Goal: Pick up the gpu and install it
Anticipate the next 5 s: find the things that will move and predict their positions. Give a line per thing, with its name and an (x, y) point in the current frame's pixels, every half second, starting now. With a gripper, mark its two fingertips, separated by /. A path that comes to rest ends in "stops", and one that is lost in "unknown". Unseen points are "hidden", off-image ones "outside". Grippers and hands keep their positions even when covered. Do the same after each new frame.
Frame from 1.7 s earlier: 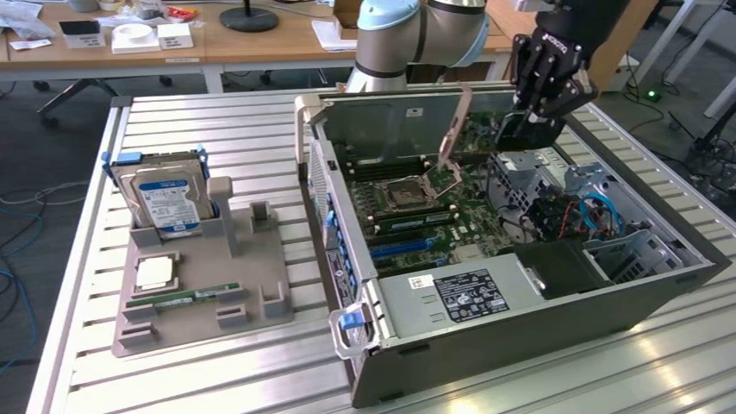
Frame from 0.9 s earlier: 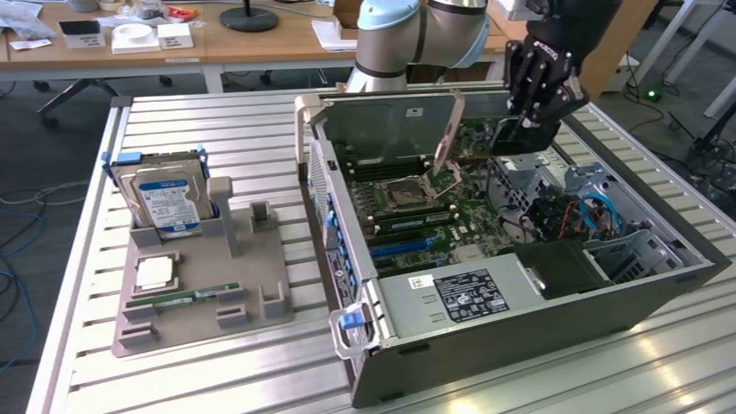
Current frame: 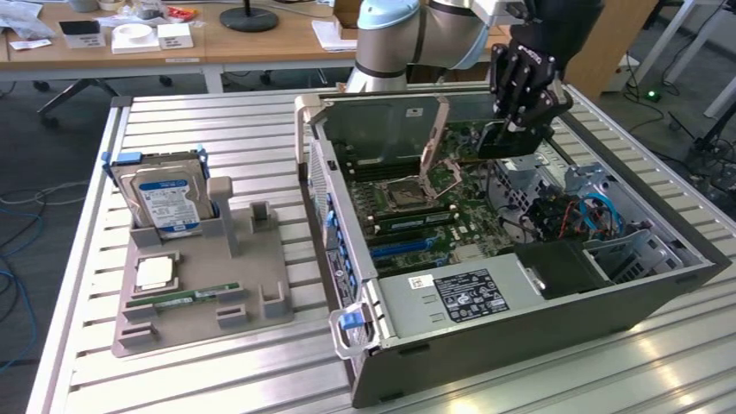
graphics card with metal bracket: (481, 138) (480, 138) (477, 141) (474, 147) (471, 152) (469, 156) (467, 161) (464, 165) (463, 167) stops
gripper: (496, 134)/(502, 142) (495, 135)/(501, 143) (494, 136)/(500, 145) (489, 143)/(495, 152) (485, 149)/(491, 157) (482, 154)/(488, 163) (480, 159)/(485, 168) (478, 163)/(483, 171) stops

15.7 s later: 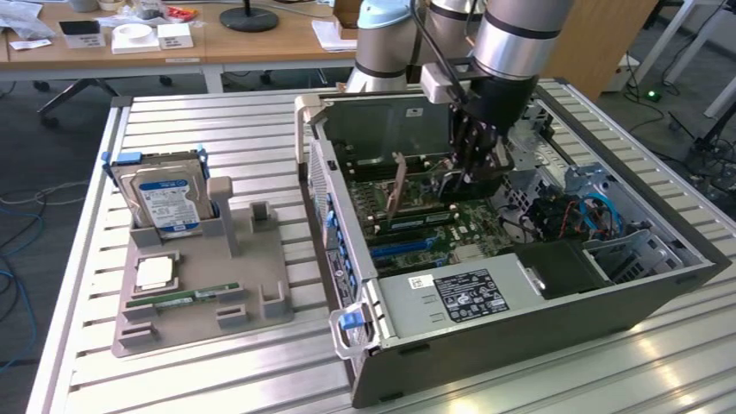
graphics card with metal bracket: (442, 187) (441, 189) (441, 191) (440, 192) (439, 194) (439, 196) (438, 197) stops
gripper: (457, 182)/(461, 190) (456, 184)/(461, 193) (454, 187)/(459, 195) (454, 187)/(459, 196) (453, 189)/(458, 198) (452, 191)/(457, 200) stops

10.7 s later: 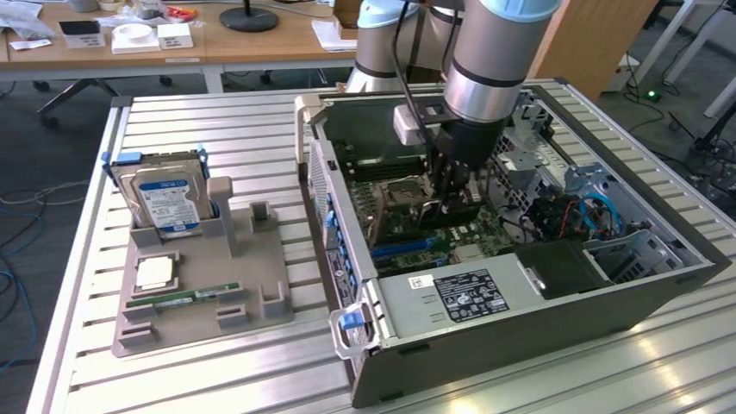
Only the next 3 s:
gripper: (436, 210)/(440, 219) (434, 211)/(439, 220) (431, 212)/(436, 221) (429, 213)/(433, 222) (427, 214)/(431, 223) stops

